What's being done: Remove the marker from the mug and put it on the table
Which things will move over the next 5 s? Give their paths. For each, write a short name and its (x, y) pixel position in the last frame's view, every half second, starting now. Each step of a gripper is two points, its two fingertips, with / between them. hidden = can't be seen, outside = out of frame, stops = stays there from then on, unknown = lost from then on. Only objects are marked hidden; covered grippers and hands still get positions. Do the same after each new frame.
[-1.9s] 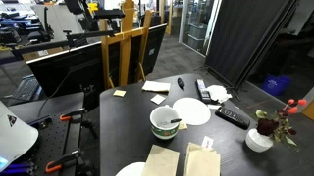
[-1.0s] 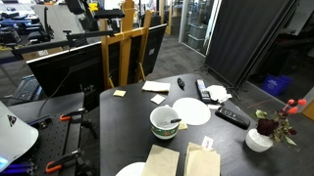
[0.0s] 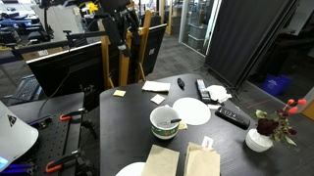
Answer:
gripper: (130, 55)/(139, 44) (144, 74)/(152, 60) (151, 95)/(159, 80) (154, 108)/(162, 92) (154, 109)/(163, 94) (155, 113)/(163, 97) (163, 115)/(166, 105) (166, 120)/(170, 109) (167, 123)/(170, 113) (168, 127)/(171, 118) (170, 125)/(171, 123)

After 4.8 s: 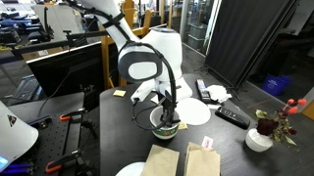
gray marker with black cap: (169, 123) (168, 120) (167, 116) (165, 102) (155, 84) (140, 83) (132, 86) (130, 91) (134, 96) (137, 99) (137, 100)
gripper: (170, 127)/(171, 122) (170, 125)/(171, 122) (168, 120)/(168, 117) (169, 104)/(169, 101) (158, 84)/(158, 82) (143, 82)/(143, 80) (136, 83)/(135, 82) (133, 89)/(131, 88) (138, 94)/(136, 93) (140, 96)/(138, 95) (142, 97)/(136, 96)

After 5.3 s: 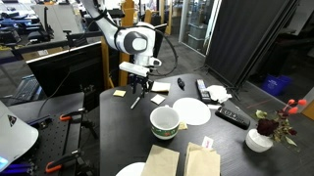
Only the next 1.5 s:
gripper: (144, 97)/(135, 93) (148, 86)/(136, 81) (144, 75)/(132, 70) (138, 68)/(126, 63)

